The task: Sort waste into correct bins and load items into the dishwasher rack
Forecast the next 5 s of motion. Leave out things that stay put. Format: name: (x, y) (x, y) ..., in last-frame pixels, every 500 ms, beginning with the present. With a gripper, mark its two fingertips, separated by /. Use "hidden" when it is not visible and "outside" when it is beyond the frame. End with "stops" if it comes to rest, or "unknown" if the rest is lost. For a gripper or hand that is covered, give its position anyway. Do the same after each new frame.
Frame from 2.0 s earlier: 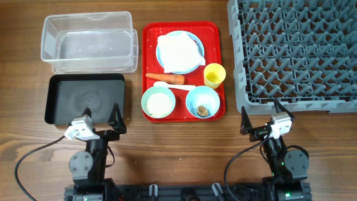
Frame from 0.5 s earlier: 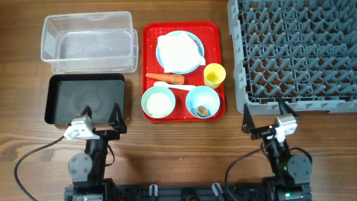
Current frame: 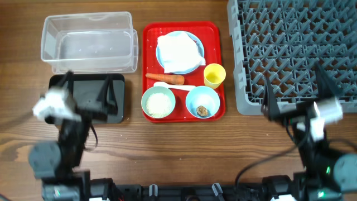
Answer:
yellow cup: (214, 75) (214, 75) (214, 75) (214, 75) (213, 74) (201, 45) (202, 29) (211, 31) (234, 41) (274, 76) (266, 88)
robot's left gripper: (72, 72)/(108, 77) (125, 25)/(156, 29) (188, 51)/(205, 53) (200, 65)/(210, 67) (207, 73)/(208, 73) (178, 30)/(178, 30) (200, 29)/(200, 29) (202, 30)/(202, 30) (179, 31)/(189, 29) (150, 42)/(167, 40) (149, 43)/(166, 41)
robot's right gripper: (267, 77)/(314, 62) (238, 42)/(268, 29) (277, 34)/(307, 35) (278, 38)/(308, 42) (278, 38)/(308, 42) (252, 25)/(273, 20) (227, 40)/(223, 27) (213, 43)/(210, 33) (223, 38)/(230, 38) (270, 79)/(289, 84) (259, 84)/(277, 89)

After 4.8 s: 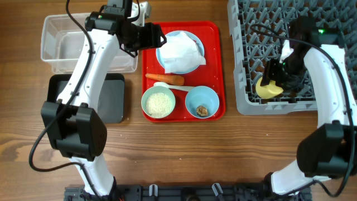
yellow cup: (269, 88) (262, 90) (257, 91) stops
green bowl: (158, 102) (158, 102) (158, 102) (158, 102) (158, 102) (152, 96) (123, 86) (84, 90) (79, 90) (96, 81) (100, 74)
white rice: (158, 104) (158, 104) (158, 104) (158, 104) (158, 105) (153, 98) (122, 89) (78, 97) (69, 107) (80, 105) (91, 102)
robot's left gripper: (149, 43)/(166, 41) (148, 43)/(167, 41) (146, 66)/(162, 63) (167, 105)/(181, 107) (169, 110)/(172, 110) (171, 106)/(171, 106) (127, 73)/(128, 73) (85, 85)/(85, 85) (75, 82)/(75, 82) (98, 74)/(98, 74) (95, 65)/(95, 65)
robot's right gripper: (263, 85)/(281, 90) (251, 74)/(274, 82) (245, 43)/(270, 46) (245, 42)/(270, 44) (244, 44)/(269, 45) (245, 43)/(271, 45) (247, 45)/(273, 46) stops

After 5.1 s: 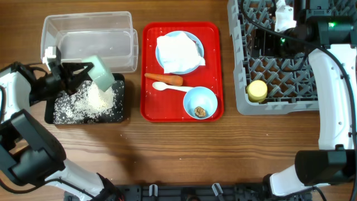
green bowl: (99, 73) (97, 74) (153, 83) (157, 96) (161, 101) stops
blue bowl: (200, 103) (200, 103) (200, 103) (200, 103) (200, 103) (200, 103) (199, 90) (129, 88) (110, 84) (113, 75) (144, 70)
brown food scrap: (200, 112) (200, 112) (200, 112) (200, 112) (200, 112) (200, 112) hidden (124, 91) (105, 92) (95, 95) (96, 99)
robot's left gripper: (92, 65)/(92, 65) (81, 65)/(81, 65) (164, 89)/(164, 89) (169, 98)/(171, 99) (184, 77)/(201, 83) (211, 103)/(218, 110) (212, 99)/(212, 99) (141, 77)/(141, 77) (101, 78)/(101, 78) (90, 72)/(90, 72) (190, 84)/(190, 84)

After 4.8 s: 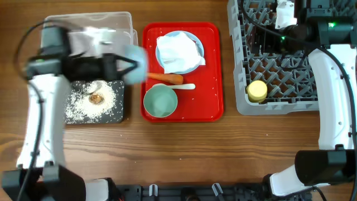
blue bowl: (134, 65) (159, 79) (183, 93) (198, 101) stops
white napkin: (180, 52) (180, 52) (180, 52) (179, 51) (177, 49) (168, 47) (147, 46) (126, 45) (117, 45) stops
robot's left gripper: (136, 64)/(136, 64) (206, 109)/(206, 109) (189, 70)/(205, 79) (176, 48)/(196, 58) (181, 56)/(186, 58) (167, 21)/(167, 21) (105, 30)/(119, 29) (99, 21)/(127, 21) (138, 43)/(159, 46) (112, 29)/(144, 31) (112, 31)/(144, 33)
robot's right gripper: (248, 42)/(274, 43) (248, 43)/(274, 44) (248, 44)/(274, 45) (249, 44)/(276, 45) (248, 45)/(277, 46) (248, 46)/(277, 47) (248, 46)/(277, 47) (248, 46)/(277, 47) (238, 23)/(264, 26) (194, 45)/(210, 51) (199, 59)/(199, 59)

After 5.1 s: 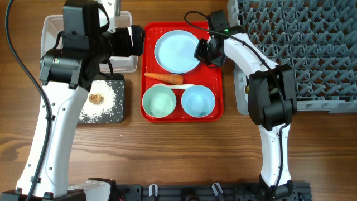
blue bowl: (198, 101) (198, 101) (198, 101) (198, 101) (198, 101) (198, 101) (198, 101) (198, 96) (229, 48) (264, 8) (271, 4)
light blue plate: (178, 52) (200, 27) (283, 18) (315, 22) (315, 37) (317, 41) stops
robot's right gripper: (199, 59)/(199, 59) (223, 32)/(224, 32) outside (354, 14)/(355, 14) (319, 16)/(352, 16) (232, 22)/(259, 20) (201, 98)/(220, 94) (211, 102)/(215, 101) (238, 45)/(238, 45) outside outside

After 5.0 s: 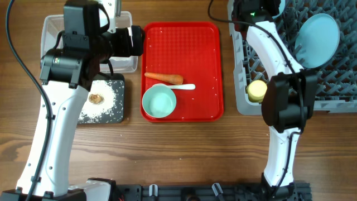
green bowl: (159, 101) (159, 101) (159, 101) (159, 101) (161, 101) (210, 63) (264, 47) (274, 54) (268, 56) (263, 58) (260, 59)
blue bowl: (271, 4) (261, 13) hidden (252, 23) stops
robot's right gripper: outside (262, 10)/(268, 7) (246, 10)/outside (180, 81)/(196, 78) (173, 103)/(181, 103) (199, 84)/(199, 84) (293, 49)/(293, 49) (294, 47)/(294, 47) (275, 44)/(275, 44) (247, 60)/(270, 47) (194, 40)/(222, 26)

